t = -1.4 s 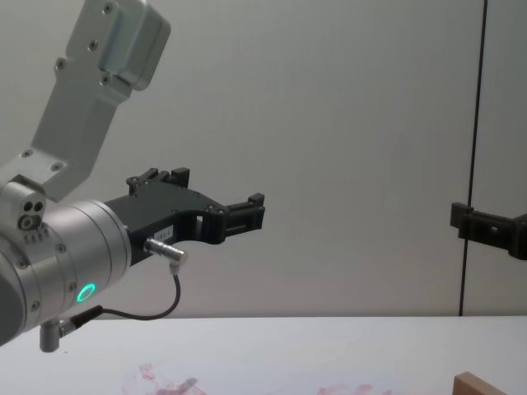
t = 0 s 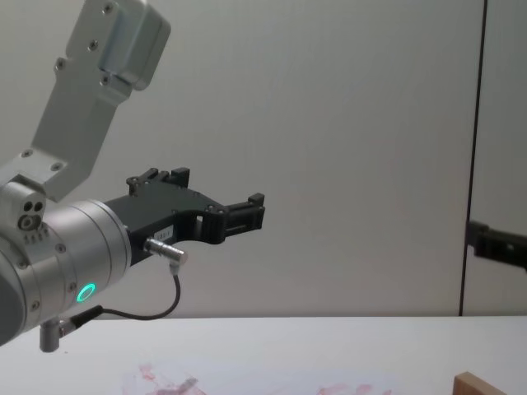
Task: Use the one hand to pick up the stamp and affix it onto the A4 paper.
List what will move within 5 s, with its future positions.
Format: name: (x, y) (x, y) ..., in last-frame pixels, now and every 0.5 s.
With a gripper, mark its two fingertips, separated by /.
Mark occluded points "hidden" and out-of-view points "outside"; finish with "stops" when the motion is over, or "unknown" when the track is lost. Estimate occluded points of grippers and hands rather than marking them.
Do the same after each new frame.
wooden stamp block: (479, 393) (479, 393) (479, 393) (479, 393) (479, 393) (479, 393) (476, 393) (474, 393) (459, 357) (403, 328) (369, 339)
right gripper: (471, 233)/(525, 213) (485, 316)/(525, 292) (466, 375)/(525, 347) (440, 393)/(512, 372) (428, 393)/(501, 380) (429, 393)/(494, 383) (442, 393)/(481, 387) (449, 393)/(473, 392) (437, 361)/(457, 354) (381, 330)/(403, 323) (348, 340)/(370, 335)

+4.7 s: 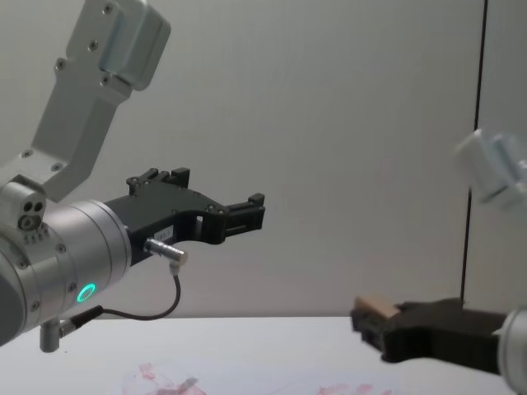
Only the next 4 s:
wooden stamp block: (376, 318) (364, 353) (352, 388) (347, 364) (403, 311) (459, 341) (468, 365) (464, 390) (463, 393)
right gripper: (355, 319)/(377, 312) (343, 354)/(366, 350) (332, 388)/(354, 387) (328, 369)/(350, 361) (383, 313)/(404, 306) (436, 346)/(458, 338) (445, 372)/(467, 363) (443, 390)/(471, 376) (427, 393)/(483, 377)

